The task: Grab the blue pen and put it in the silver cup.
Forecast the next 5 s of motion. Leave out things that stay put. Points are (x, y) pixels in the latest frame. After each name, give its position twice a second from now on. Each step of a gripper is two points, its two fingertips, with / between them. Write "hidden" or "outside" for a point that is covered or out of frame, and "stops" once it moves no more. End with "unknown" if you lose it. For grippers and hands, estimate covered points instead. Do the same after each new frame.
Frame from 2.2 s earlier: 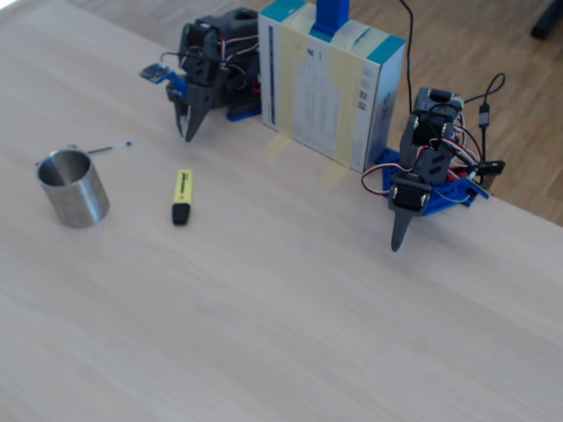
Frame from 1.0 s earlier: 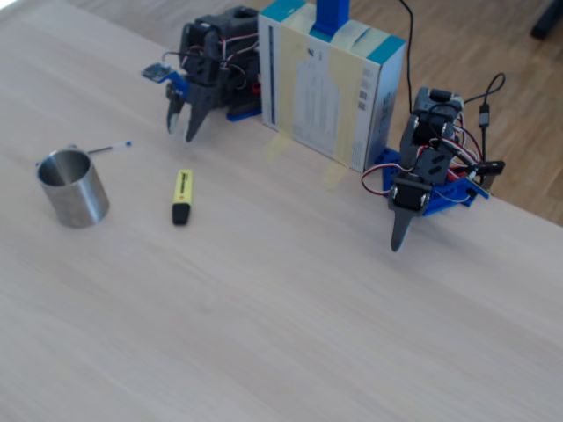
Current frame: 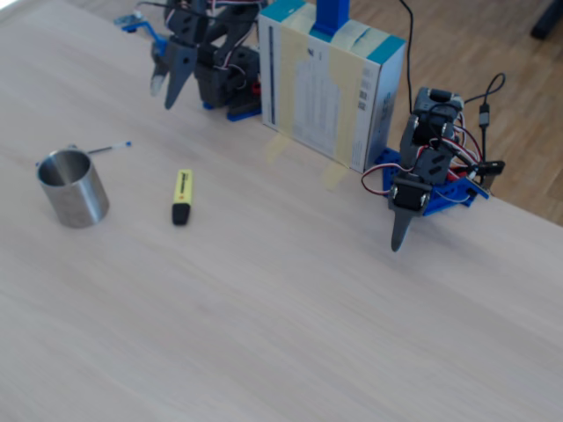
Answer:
gripper: (159, 114)/(163, 110) (133, 103)/(142, 99) (102, 97)/(114, 96) (89, 119)/(102, 116) (72, 127)/(86, 124) (65, 130)/(80, 126) (60, 134)/(76, 130) (67, 150)/(84, 143) (80, 161)/(96, 152) (59, 161)/(74, 154) (58, 170)/(73, 162)

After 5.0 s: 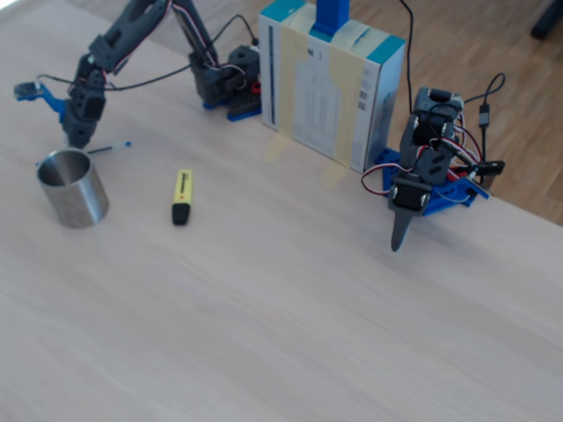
blue ballpoint pen: (84, 154) (84, 154) (84, 154) (84, 154) (86, 156) (86, 157) (87, 158) (87, 159) (88, 156) (84, 146) (75, 131)
gripper: (58, 170)/(73, 162) (60, 173)/(75, 164) (65, 173)/(81, 164) (63, 172)/(72, 167) (63, 172)/(69, 168) (65, 171)/(68, 170) (67, 171)/(68, 170) (67, 171)/(68, 170) (64, 170)/(65, 169) (60, 160)/(61, 160) (47, 143)/(49, 142)

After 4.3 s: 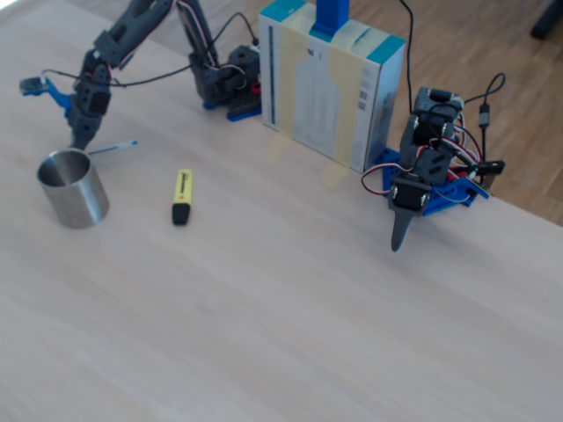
blue ballpoint pen: (89, 153) (79, 138) (70, 123) (62, 104) (56, 84) (52, 73) (46, 65) (48, 60) (50, 55) (43, 74) (33, 94)
gripper: (63, 165)/(64, 164) (55, 153)/(56, 152) (42, 130)/(44, 130) (31, 106)/(32, 106) (26, 75)/(27, 76) (20, 55)/(21, 56) (19, 37)/(19, 39) (27, 17)/(26, 18) (36, 17)/(34, 19) (29, 52)/(28, 54) (14, 71)/(13, 73)

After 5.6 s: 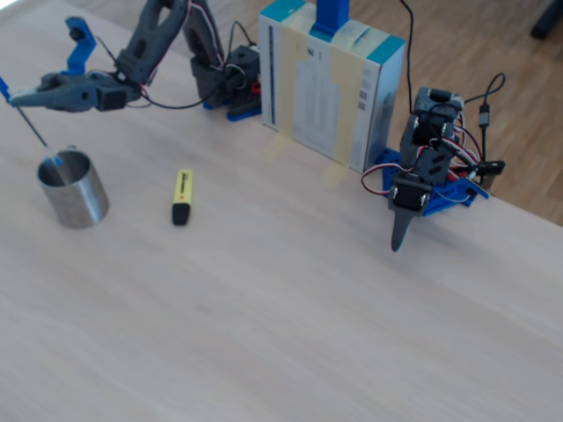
blue ballpoint pen: (25, 115) (23, 119) (35, 133) (46, 149) (55, 162) (58, 166) (59, 165) (60, 166) (57, 172) (54, 179) (54, 180)
gripper: (3, 95)/(3, 97) (1, 100)/(0, 101) (12, 116)/(11, 117) (23, 132)/(23, 133) (33, 156)/(33, 157) (38, 160)/(38, 160) (41, 161)/(41, 162) (43, 162)/(43, 163) (43, 162)/(43, 163) (44, 164)/(44, 165) (45, 165)/(44, 169)

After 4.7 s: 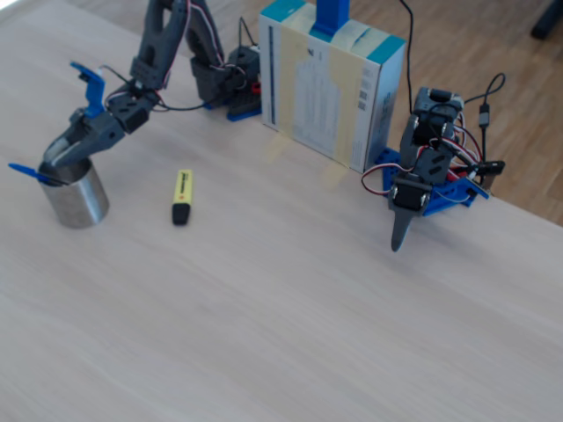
gripper: (45, 165)/(44, 167) (43, 162)/(42, 168) (56, 174)/(54, 179) (54, 178)/(53, 183) (53, 171)/(50, 177) (62, 154)/(56, 163) (74, 132)/(68, 142) (91, 116)/(84, 126) (108, 113)/(100, 124) (115, 119)/(108, 128) (128, 132)/(124, 136)

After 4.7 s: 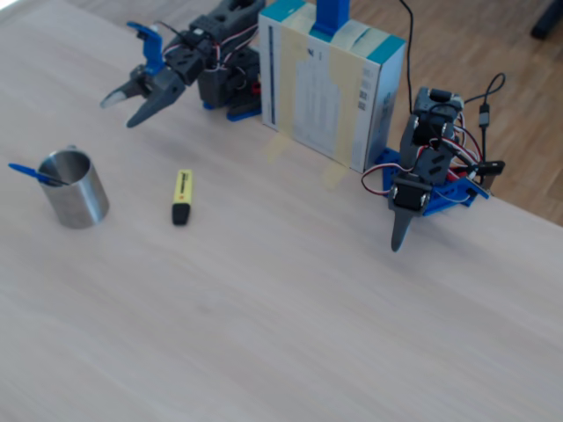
gripper: (119, 123)/(114, 131) (133, 135)/(130, 137) (149, 141)/(147, 139) (164, 146)/(164, 139) (177, 145)/(177, 136) (177, 145)/(177, 136) (177, 146)/(176, 140) stops

